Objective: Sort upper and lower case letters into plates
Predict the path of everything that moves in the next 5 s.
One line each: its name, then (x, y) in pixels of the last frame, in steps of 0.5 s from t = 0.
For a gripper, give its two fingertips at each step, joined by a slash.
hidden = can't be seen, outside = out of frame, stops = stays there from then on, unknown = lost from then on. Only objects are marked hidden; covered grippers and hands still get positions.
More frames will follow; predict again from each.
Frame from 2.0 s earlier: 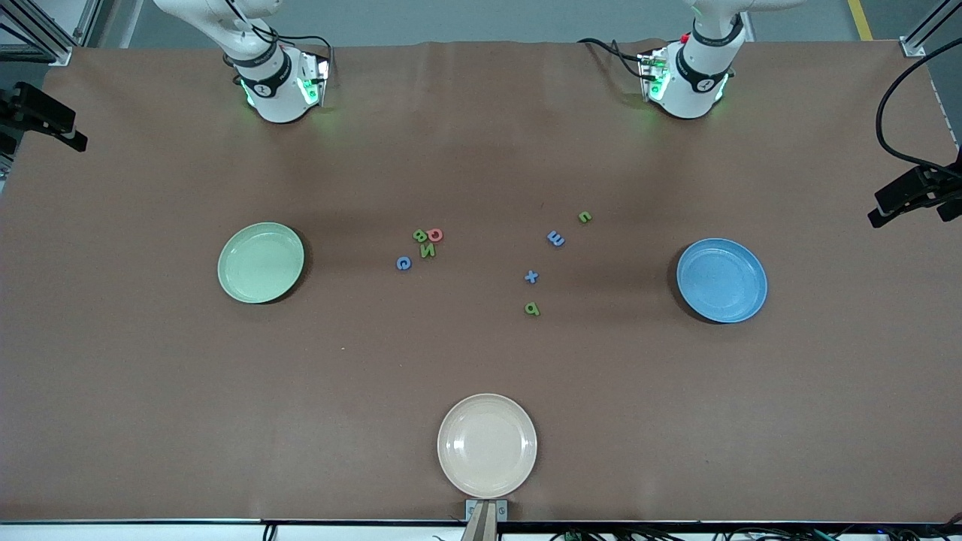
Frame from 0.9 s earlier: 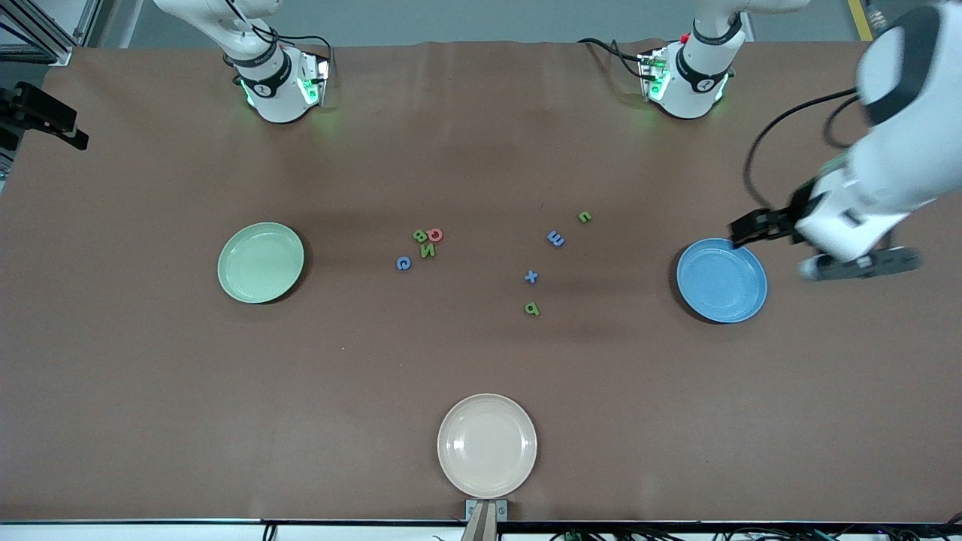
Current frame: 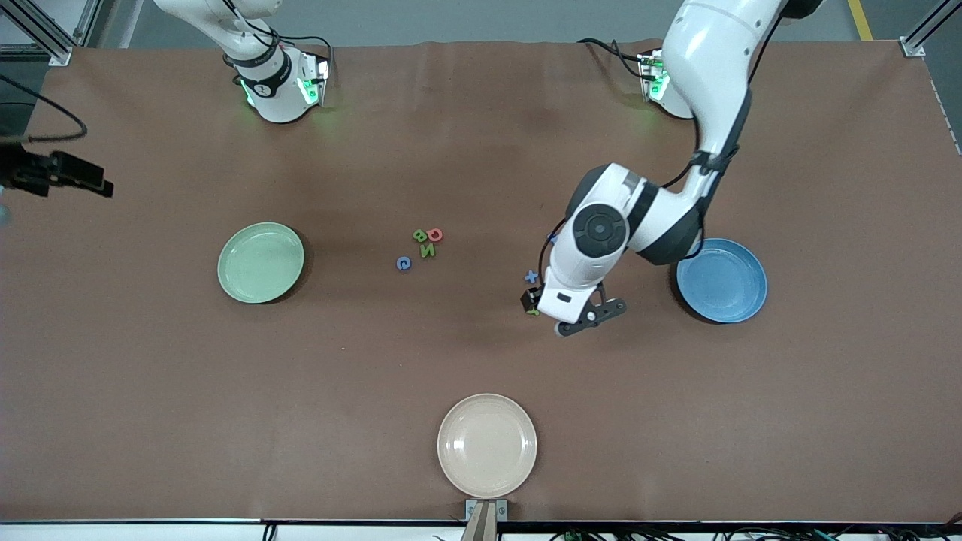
robot's left gripper: (535, 306)/(574, 290) (518, 310)/(552, 293) (520, 312)/(551, 296) (521, 309)/(546, 297) (523, 308)/(538, 300) (526, 308)/(536, 303) (538, 309)/(549, 305) (625, 284)/(637, 281) (704, 269)/(716, 268) (724, 271)/(736, 270) (724, 272)/(735, 272)
robot's right gripper: (53, 193)/(112, 193) (103, 219)/(155, 223) (234, 249)/(280, 261) (320, 254)/(358, 270) (368, 263)/(402, 279) (383, 262)/(413, 276) (392, 261)/(412, 272) (399, 263)/(410, 269) (378, 267)/(390, 273) (273, 261)/(286, 264) (251, 247)/(264, 249)

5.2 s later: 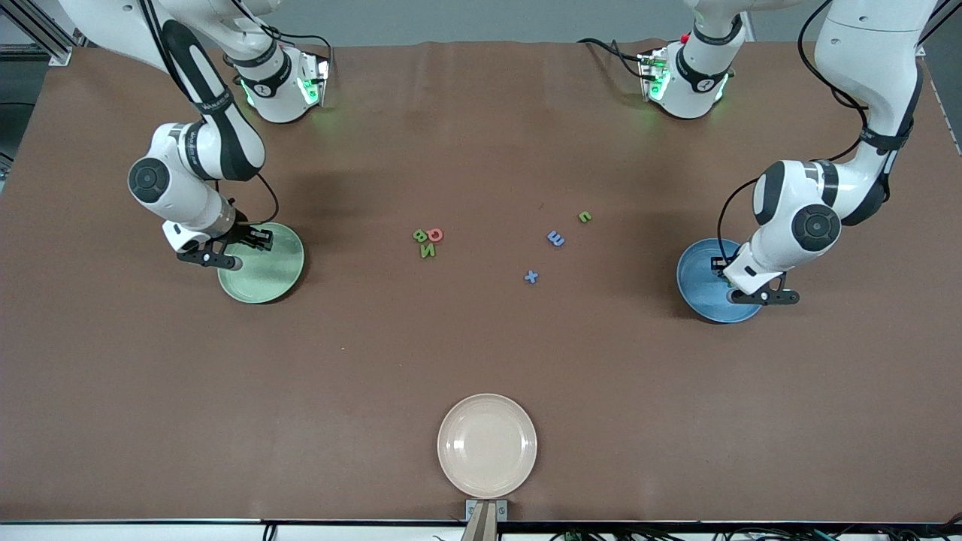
robot's left gripper: (721, 274)/(737, 274) (694, 276)/(736, 275) (607, 277)/(646, 264) (542, 277)/(576, 259) (525, 278)/(560, 264) (515, 280)/(550, 267) (519, 280)/(544, 271) (523, 279)/(538, 274) (525, 279)/(537, 275) (559, 287)/(573, 283) (646, 285)/(661, 281)
robot's right gripper: (254, 245)/(268, 247) (247, 247)/(274, 251) (289, 245)/(326, 252) (362, 237)/(401, 236) (410, 244)/(444, 242) (413, 250)/(441, 249) (419, 252)/(437, 251) (406, 258)/(419, 259) (324, 269)/(338, 269) (255, 252)/(269, 250) (222, 258)/(235, 255)

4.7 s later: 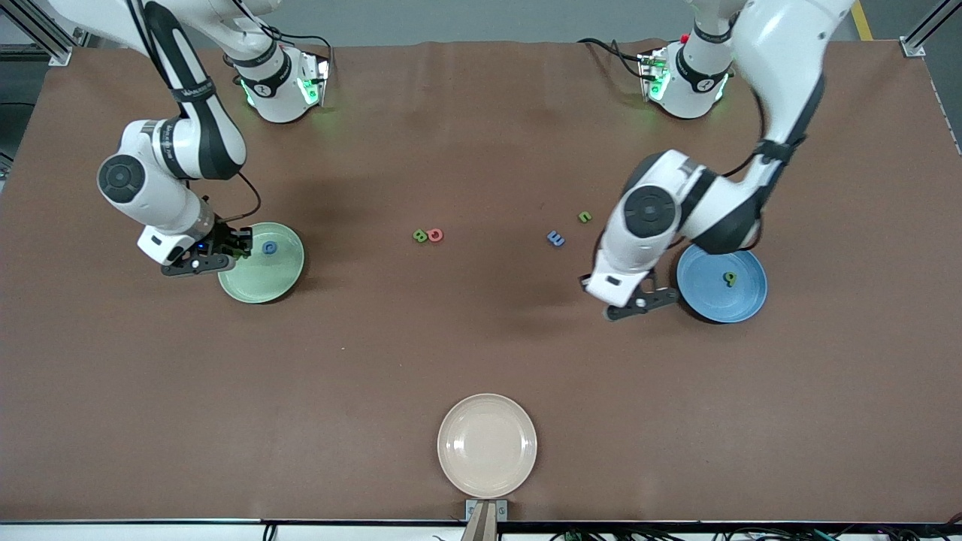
robot's left gripper: (599, 291)/(614, 287) (683, 279)/(698, 276) (713, 271)/(728, 269) (708, 268)/(723, 267) (692, 270)/(724, 269) (633, 268)/(671, 257) (568, 260)/(598, 239) (548, 253)/(575, 230) (544, 248)/(571, 225) (549, 246)/(565, 230) (547, 246)/(561, 232)
robot's right gripper: (233, 254)/(247, 252) (227, 260)/(240, 258) (229, 260)/(248, 256) (240, 253)/(280, 251) (332, 227)/(368, 239) (382, 221)/(410, 240) (401, 234)/(421, 249) (412, 234)/(428, 245) (416, 232)/(427, 240) (356, 248)/(370, 254) (295, 255)/(309, 259)

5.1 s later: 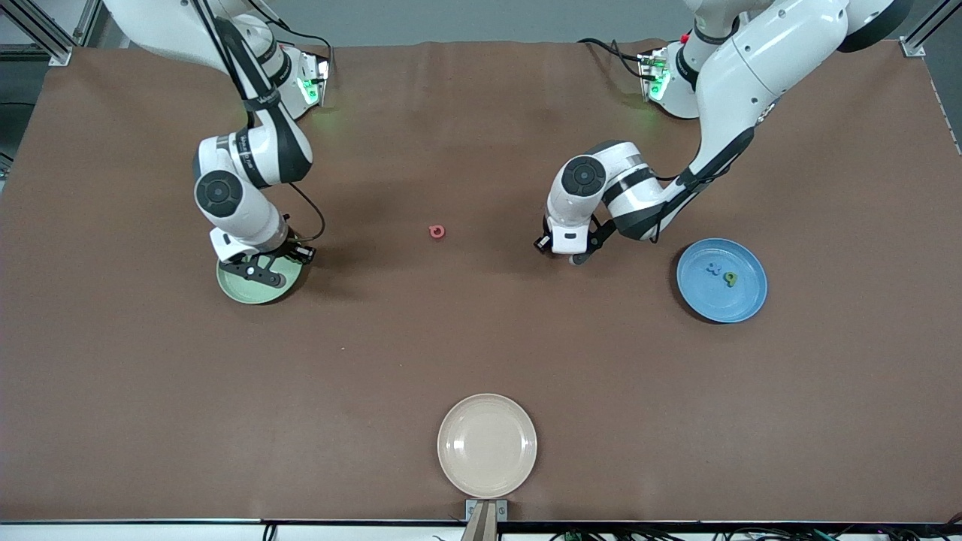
robot's left gripper: (547, 247)/(560, 234) (550, 245)/(558, 236) (560, 267)/(568, 258) (610, 274)/(619, 266) (680, 271)/(692, 266) (712, 273)/(725, 270) (701, 278)/(713, 276) (698, 281)/(711, 278) (693, 283)/(721, 278) (646, 267)/(684, 255) (571, 245)/(602, 224)
robot's right gripper: (288, 257)/(302, 261) (269, 259)/(283, 262) (262, 253)/(292, 258) (303, 239)/(340, 252) (378, 226)/(411, 243) (415, 228)/(440, 246) (424, 227)/(444, 247) (432, 222)/(449, 242) stops

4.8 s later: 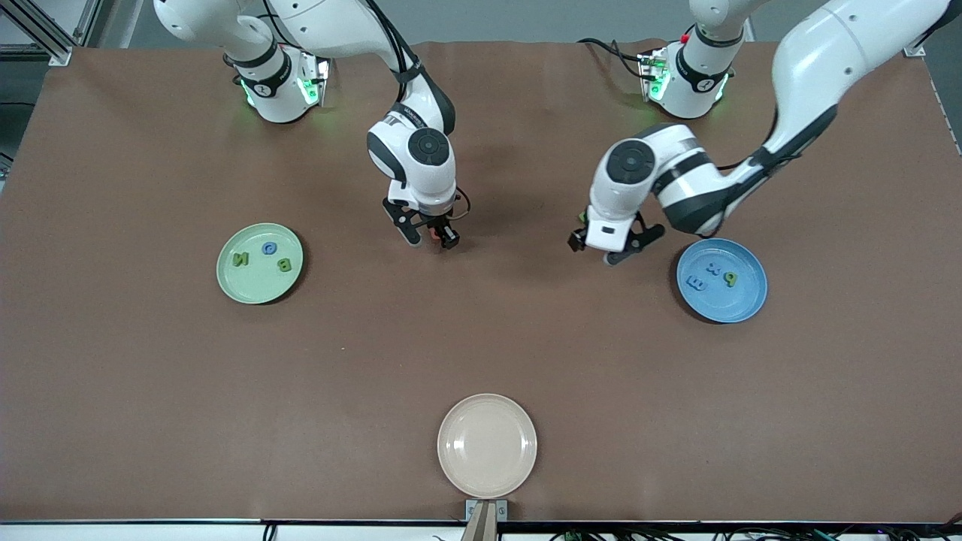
red letter Q: (436, 231) hidden hidden hidden hidden (256, 277) hidden hidden (257, 280) stops
robot's left gripper: (583, 248)/(616, 227) (570, 239)/(600, 218) (568, 228)/(598, 208) (572, 229)/(600, 208) (576, 225)/(595, 211) (577, 225)/(594, 212) (576, 222)/(591, 211) (576, 222)/(589, 213) (578, 221)/(586, 215) (588, 241)/(596, 235) (649, 271)/(659, 266)
robot's right gripper: (432, 226)/(445, 244) (430, 230)/(439, 240) (373, 245)/(384, 254) (289, 255)/(302, 261) (245, 271)/(259, 275) (250, 275)/(264, 278) (240, 275)/(264, 282) (194, 282)/(236, 285) (132, 276)/(182, 278) (60, 264)/(117, 266) (50, 264)/(108, 265)

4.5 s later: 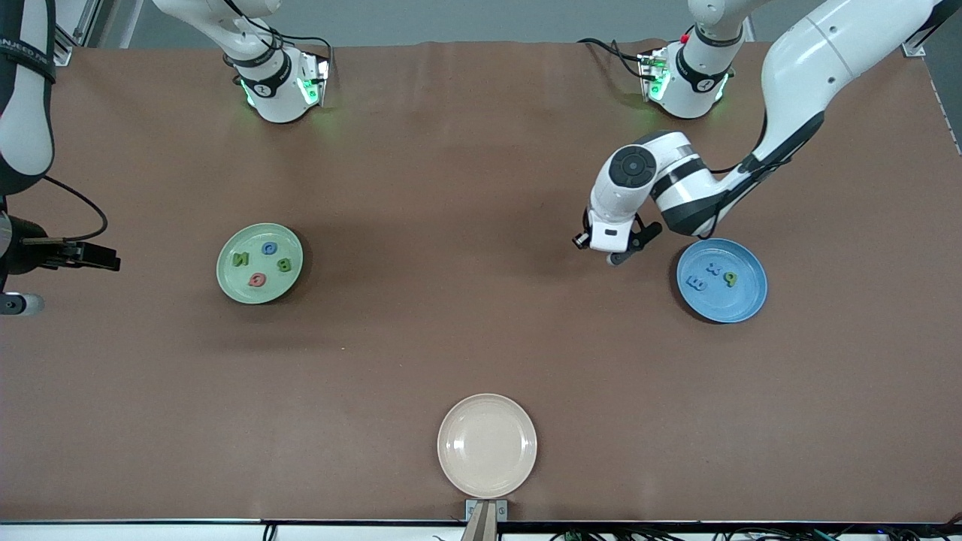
robot's left gripper: (590, 244)/(598, 238) (655, 272)/(665, 267) (713, 288)/(724, 285) (723, 297)/(734, 294) (721, 301)/(731, 299) (716, 305)/(743, 299) (720, 315)/(759, 305) (722, 321)/(762, 311) (714, 317)/(754, 312) (707, 312)/(748, 308) (697, 311)/(738, 305)
robot's right gripper: (58, 264)/(115, 265) (49, 264)/(108, 265) (55, 254)/(113, 255) (63, 246)/(118, 248) (60, 216)/(115, 219) (42, 187)/(100, 188) (35, 174)/(95, 176) (21, 166)/(84, 166) (12, 155)/(76, 152) (19, 148)/(83, 145) (29, 147)/(92, 146)

